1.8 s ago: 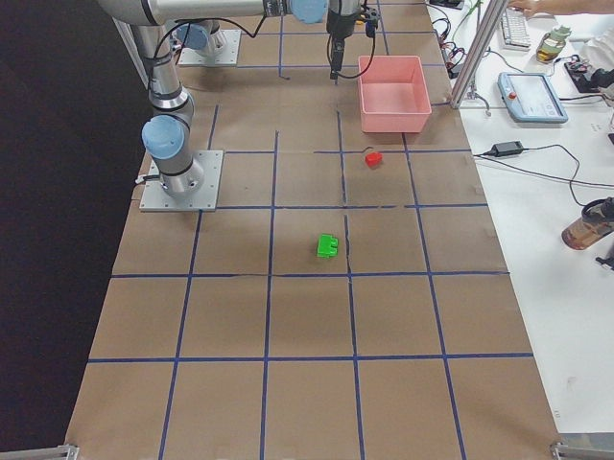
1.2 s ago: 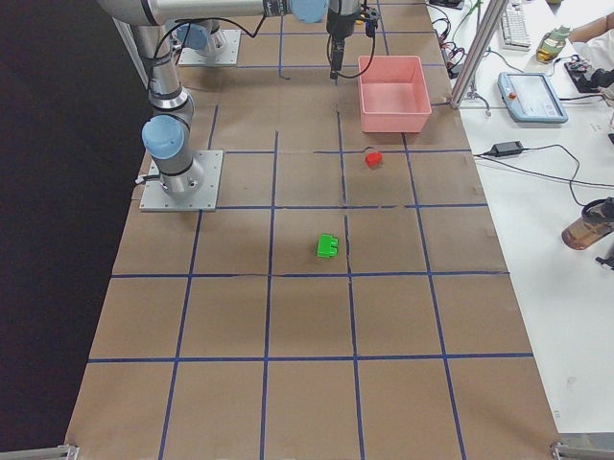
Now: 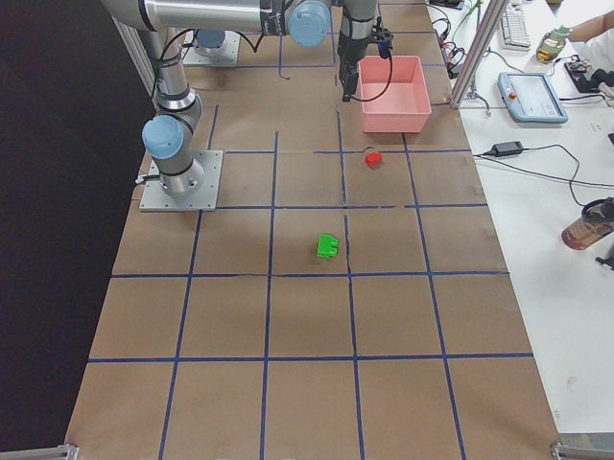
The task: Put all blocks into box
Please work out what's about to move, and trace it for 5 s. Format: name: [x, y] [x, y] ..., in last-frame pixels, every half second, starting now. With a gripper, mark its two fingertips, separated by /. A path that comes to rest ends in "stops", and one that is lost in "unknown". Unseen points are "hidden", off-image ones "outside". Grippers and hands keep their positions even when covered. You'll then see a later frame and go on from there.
green block: [327, 246] [327, 246] [327, 246] [327, 246] [327, 246] [327, 246] [327, 246] [327, 246] [335, 246] [354, 231] [379, 188]
blue block: hidden [311, 15] [311, 15] [311, 15] hidden hidden hidden [387, 39] [384, 65] [381, 90] hidden
robot's left gripper: outside outside outside/[325, 0] [319, 9]/[316, 17] [315, 15]/[313, 21] [325, 7]/[324, 10] outside [388, 29]/[383, 33] [390, 59]/[384, 62] [398, 53]/[384, 61] [387, 17]/[377, 26]
robot's right gripper: [343, 81]/[346, 102] [349, 125]/[349, 148] [345, 177]/[345, 204] [347, 210]/[347, 238] [343, 228]/[340, 253] [333, 233]/[330, 257] [330, 234]/[326, 258] [329, 239]/[327, 257] [333, 240]/[331, 257] [358, 228]/[356, 247] [391, 172]/[392, 189]

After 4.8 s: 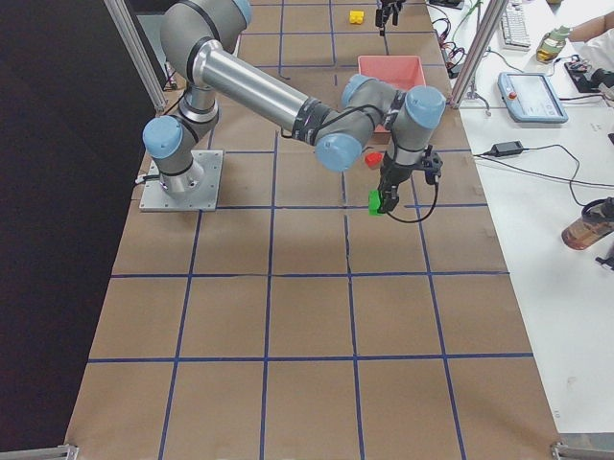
green block: [378, 202] [380, 159] [382, 117] [383, 92] [384, 103] [386, 114] hidden hidden hidden hidden hidden
yellow block: [356, 17] hidden hidden hidden hidden hidden hidden [380, 16] hidden hidden hidden
robot's left gripper: [394, 26]/[383, 36] [372, 5]/[365, 15] [361, 6]/[356, 15] [360, 10]/[356, 20] [358, 14]/[354, 24] [357, 17]/[355, 24] [360, 14]/[358, 20] [372, 16]/[373, 23] [390, 28]/[396, 35] [397, 53]/[404, 59] [388, 53]/[398, 63]
robot's right gripper: [381, 193]/[381, 212] [401, 123]/[403, 138] [390, 80]/[391, 93] [384, 86]/[386, 99] [388, 80]/[391, 97] [392, 73]/[393, 91] [388, 97]/[396, 115] [377, 125]/[388, 143] [372, 143]/[383, 160] [373, 151]/[382, 165] [376, 157]/[380, 164]

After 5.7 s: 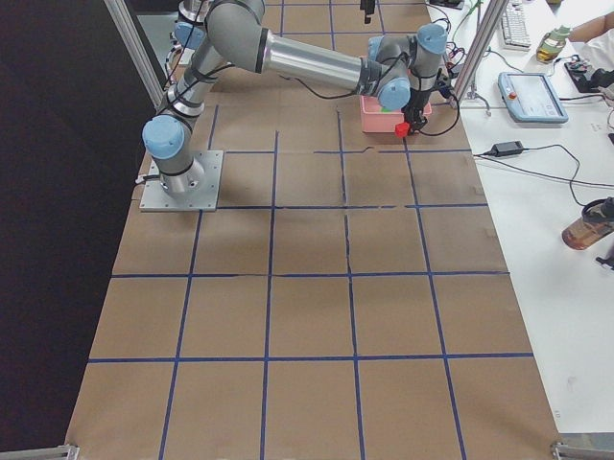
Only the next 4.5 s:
red block: [403, 129] [397, 110] [391, 92] [389, 89] [389, 94] hidden hidden hidden hidden hidden
robot's left gripper: [363, 13]/[368, 25] outside outside stops
robot's right gripper: [405, 129]/[409, 135] [407, 89]/[409, 96] [395, 81]/[396, 87] [391, 89]/[392, 101] [392, 83]/[394, 100] [390, 83]/[392, 100] [384, 76]/[386, 93] [363, 71]/[364, 89] [337, 64]/[337, 82] [337, 63]/[336, 81]

